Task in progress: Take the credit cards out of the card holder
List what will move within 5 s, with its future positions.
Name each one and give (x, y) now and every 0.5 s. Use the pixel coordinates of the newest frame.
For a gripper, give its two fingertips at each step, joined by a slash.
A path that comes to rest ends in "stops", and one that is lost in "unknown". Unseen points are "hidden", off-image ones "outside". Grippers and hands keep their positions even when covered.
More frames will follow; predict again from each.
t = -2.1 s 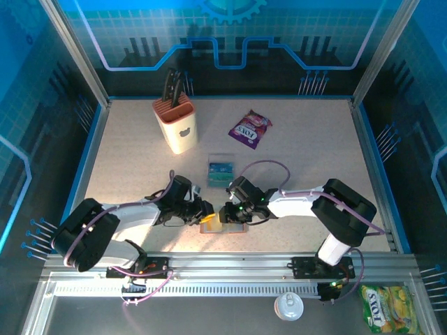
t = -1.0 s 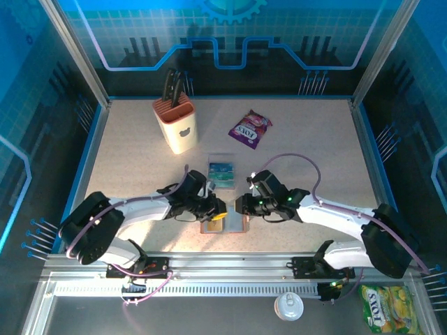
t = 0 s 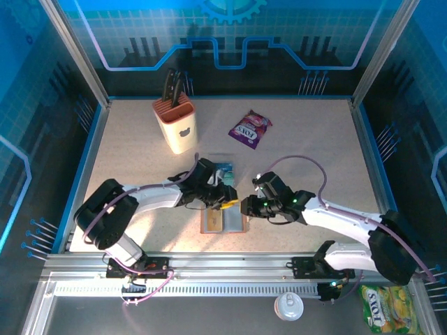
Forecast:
robot's left gripper: (233, 203)/(238, 200) (214, 206)/(218, 203) (208, 212)/(210, 211) (207, 215)/(208, 215) (207, 217)/(207, 217) (207, 217)/(207, 217) (206, 218)/(207, 217) (205, 218)/(206, 218) (209, 215)/(210, 214) (210, 219)/(211, 219) (210, 220)/(211, 220)
robot's right gripper: (242, 209)/(247, 209) (222, 210)/(227, 210) (214, 215)/(220, 215) (215, 215)/(221, 215) (214, 216)/(222, 216) (216, 218)/(222, 218) (215, 218)/(221, 219) (219, 218)/(225, 219) (223, 215)/(229, 215) stops

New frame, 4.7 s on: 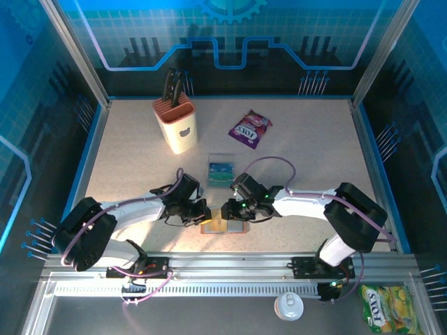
gold credit card: (219, 220) (219, 220) (219, 220) (219, 220) (220, 219) (226, 218) (234, 212) (240, 200) (239, 186) (228, 161) (226, 156)
robot's left gripper: (210, 220)/(211, 219) (210, 220)/(211, 220) (210, 220)/(211, 220) (210, 220)/(211, 220) (210, 220)/(211, 220) (210, 220)/(211, 220) (210, 220)/(211, 219) (208, 219)/(211, 217) (205, 216)/(208, 215) (201, 219)/(205, 217) (200, 220)/(204, 218)
robot's right gripper: (223, 216)/(230, 216) (224, 218)/(229, 219) (223, 217)/(227, 218) (222, 218)/(225, 219) (223, 216)/(225, 217) (231, 214)/(232, 215) (237, 212)/(238, 212) (244, 199)/(245, 199) (240, 182)/(241, 182) (229, 157)/(229, 157) (228, 149)/(228, 149)

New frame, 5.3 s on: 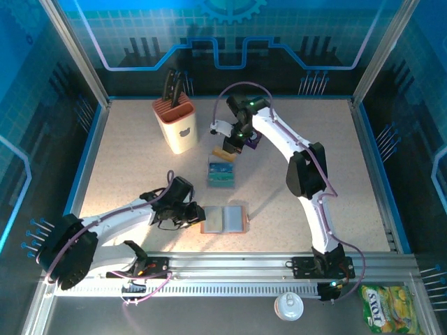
robot's right gripper: (225, 152)/(225, 152) (225, 155)/(226, 152) (222, 148)/(224, 143) (221, 149)/(224, 144) (223, 154)/(225, 148) (223, 154)/(227, 149) (220, 169)/(225, 165) (216, 195)/(222, 194) (212, 207)/(217, 206) (211, 218)/(217, 217) (211, 221)/(217, 220)

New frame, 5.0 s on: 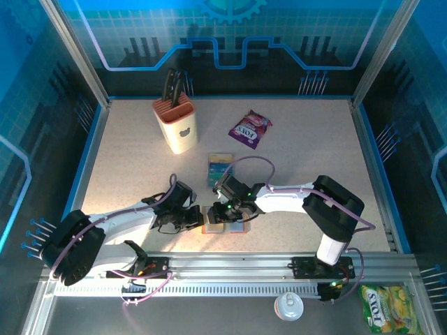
robot's left gripper: (203, 224)/(203, 224) (204, 224)/(204, 224) (204, 223)/(205, 223) (201, 218)/(204, 217) (208, 211)/(213, 209) (212, 214)/(217, 211) (214, 214)/(217, 212) (216, 213)/(219, 211) (226, 214)/(229, 213) (235, 211)/(243, 208) (238, 208)/(245, 205)
robot's right gripper: (211, 221)/(217, 220) (215, 220)/(222, 219) (221, 220)/(227, 220) (223, 219)/(228, 219) (223, 219)/(227, 219) (223, 219)/(227, 219) (223, 218)/(227, 219) (228, 209)/(234, 209) (238, 207)/(243, 207) (244, 208)/(249, 208) (244, 209)/(250, 209)

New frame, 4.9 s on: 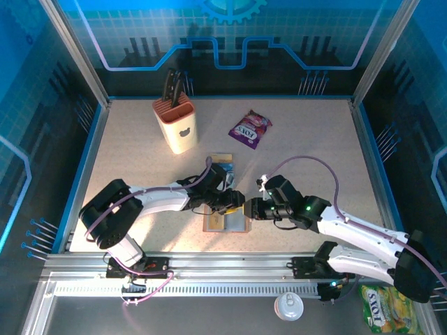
robot's left gripper: (237, 209)/(245, 206) (234, 207)/(242, 204) (217, 206)/(225, 202) (207, 209)/(211, 206) (206, 215)/(206, 215) (205, 220)/(206, 219) stops
robot's right gripper: (244, 209)/(250, 209) (242, 211)/(247, 211) (231, 212)/(237, 212) (220, 215)/(226, 215) (218, 216)/(225, 216) (217, 218)/(224, 218) (216, 218)/(223, 218) (216, 218)/(223, 218) (216, 218)/(223, 218) (215, 218)/(220, 218) (219, 219)/(225, 219)

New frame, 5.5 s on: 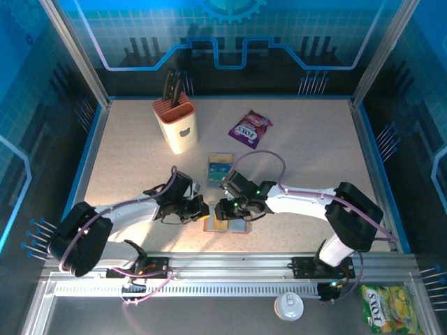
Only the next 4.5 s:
gold credit card: (220, 219) (220, 219) (220, 219) (220, 219) (220, 219) (220, 218) (221, 218) (227, 218) stops
robot's right gripper: (218, 216)/(224, 215) (222, 217)/(229, 216) (224, 219)/(231, 218) (224, 221)/(231, 221) (224, 221)/(229, 221) (225, 220)/(229, 220) (226, 219)/(228, 220) (234, 219)/(235, 219) (236, 218)/(237, 218) (232, 217)/(233, 217)

